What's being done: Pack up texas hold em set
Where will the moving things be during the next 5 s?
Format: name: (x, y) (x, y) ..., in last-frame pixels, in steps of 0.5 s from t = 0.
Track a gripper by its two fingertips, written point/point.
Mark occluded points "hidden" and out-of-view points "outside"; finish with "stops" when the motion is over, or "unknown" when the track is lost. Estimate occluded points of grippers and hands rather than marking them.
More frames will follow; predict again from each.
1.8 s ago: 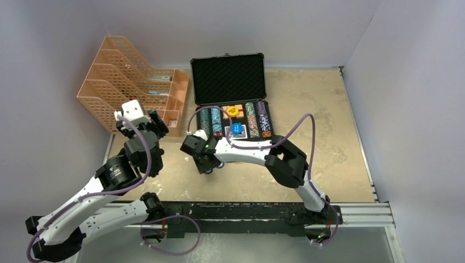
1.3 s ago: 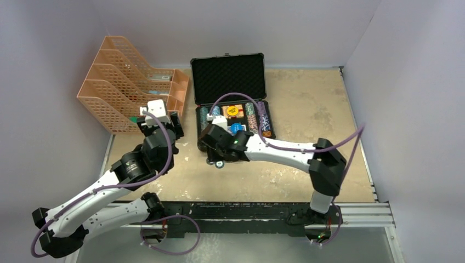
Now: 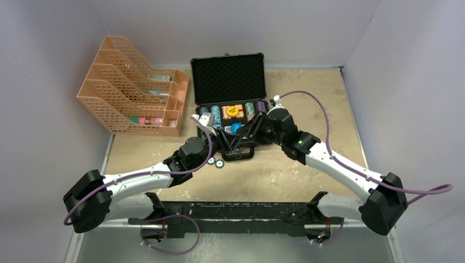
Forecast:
robot's left gripper: (236, 134)/(241, 135) (237, 132)/(238, 133) (228, 138)/(229, 139) (219, 145)/(220, 146) (218, 140)/(218, 140) (211, 132)/(216, 137) (205, 114)/(214, 118) (173, 109)/(185, 109) (161, 112)/(173, 109) (155, 115)/(167, 110) (154, 115)/(166, 110)
robot's right gripper: (238, 131)/(243, 134) (236, 129)/(246, 134) (254, 123)/(265, 130) (257, 129)/(268, 136) (259, 130)/(269, 138) (259, 130)/(270, 138) (257, 135)/(269, 140) (208, 156)/(222, 153) (201, 159)/(214, 155) (206, 161)/(216, 157) (205, 160)/(212, 157)

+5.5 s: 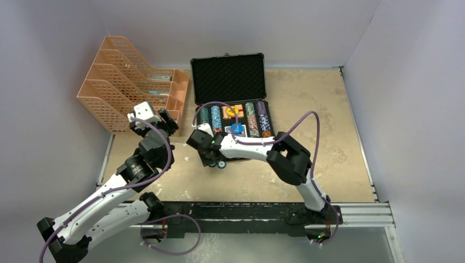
blue and white poker chip: (212, 163) hidden hidden (231, 151) hidden (226, 148) hidden hidden hidden hidden hidden
robot's left gripper: (149, 117)/(165, 110) (149, 118)/(166, 111) (173, 131)/(189, 125) (203, 157)/(216, 156) (225, 150)/(231, 151) (227, 149)/(228, 149) (224, 141)/(225, 141) (218, 149)/(219, 150) (214, 144)/(215, 145) (219, 138)/(220, 139) (223, 140)/(224, 141)
robot's right gripper: (208, 161)/(215, 158) (211, 165)/(219, 161) (215, 164)/(223, 161) (227, 149)/(235, 149) (226, 146)/(233, 148) (225, 144)/(233, 147) (249, 125)/(260, 132) (260, 130)/(270, 138) (261, 133)/(271, 141) stops

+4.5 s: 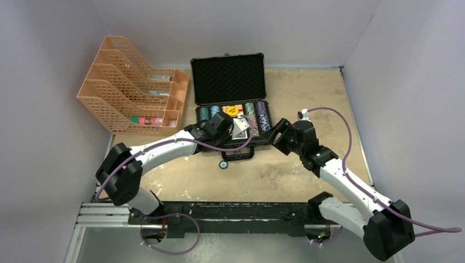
blue and white poker chip: (223, 165) (223, 165) (223, 165) (223, 165) (223, 165) (223, 165) hidden hidden hidden (232, 174) (231, 175)
robot's left gripper: (219, 138)/(220, 139) (223, 140)/(224, 141) (220, 141)/(221, 142) (216, 135)/(218, 137) (216, 130)/(219, 134) (191, 108)/(199, 110) (182, 112)/(190, 113) (176, 112)/(184, 113) (178, 113)/(185, 114) (179, 114)/(187, 115) (175, 116)/(188, 117)
robot's right gripper: (261, 135)/(272, 142) (262, 135)/(272, 143) (263, 135)/(273, 142) (266, 135)/(276, 142) (264, 136)/(276, 143) (235, 153)/(249, 155) (215, 166)/(230, 164) (218, 164)/(229, 162) (223, 168)/(231, 166) (227, 176)/(237, 173) (228, 175)/(235, 173)

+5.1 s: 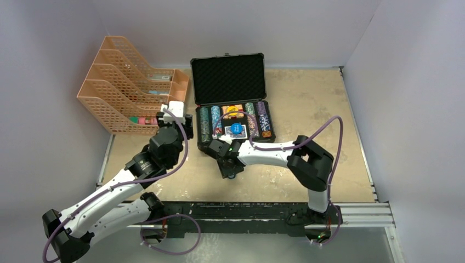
robot's left gripper: (173, 116)/(189, 117) (183, 118)/(201, 121) (218, 128)/(229, 131) (229, 128)/(238, 130) (235, 128)/(236, 128) (223, 136)/(224, 137) (215, 144)/(216, 145) (217, 141)/(218, 141) (221, 142)/(222, 143) (218, 141)/(218, 142) (215, 137)/(217, 140)
robot's right gripper: (228, 175)/(235, 172) (235, 147)/(243, 147) (237, 128)/(244, 130) (236, 125)/(242, 129) (234, 124)/(240, 128) (253, 114)/(263, 121) (262, 123)/(273, 132) (265, 123)/(276, 132) stops

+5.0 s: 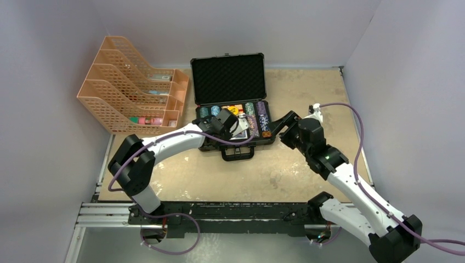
black poker case: (232, 105) (232, 105) (232, 105) (232, 105) (232, 105) (232, 105) (232, 105) (232, 109) (235, 123) stops
robot's left gripper: (215, 137)/(217, 140) (216, 124)/(220, 129) (186, 114)/(194, 115) (173, 123)/(190, 121) (174, 124)/(190, 122) (174, 125)/(191, 123) (174, 125)/(190, 123) (173, 125)/(189, 122) (171, 121)/(188, 118) (200, 120)/(215, 119) (205, 130)/(211, 130)
robot's right gripper: (269, 124)/(280, 133) (270, 125)/(282, 133) (263, 93)/(278, 98) (265, 63)/(276, 65) (260, 67)/(271, 67) (262, 64)/(266, 63) (263, 64)/(263, 64) (272, 77)/(272, 77) (271, 116)/(285, 115) (258, 149)/(270, 149) (231, 162)/(244, 162)

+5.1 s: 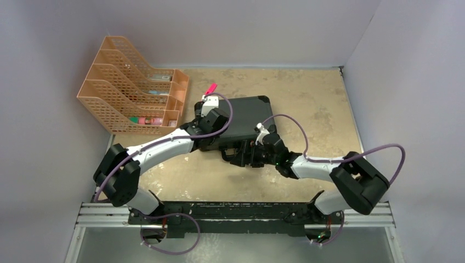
robot's left gripper: (207, 129)/(211, 129) (208, 129)/(211, 129) (208, 129)/(211, 129) (203, 130)/(208, 130) (188, 133)/(202, 131) (188, 135)/(197, 133) (194, 133)/(198, 133) (196, 133)/(199, 132) (197, 133)/(198, 132) (194, 132)/(197, 132) (170, 120)/(182, 117)
robot's right gripper: (231, 161)/(243, 162) (225, 157)/(237, 157) (223, 147)/(235, 147) (225, 143)/(237, 143) (236, 149)/(248, 149) (240, 154)/(246, 154) (240, 150)/(243, 150) (238, 150)/(239, 150) (237, 149)/(238, 149) (238, 147)/(238, 147) (259, 129)/(274, 132)

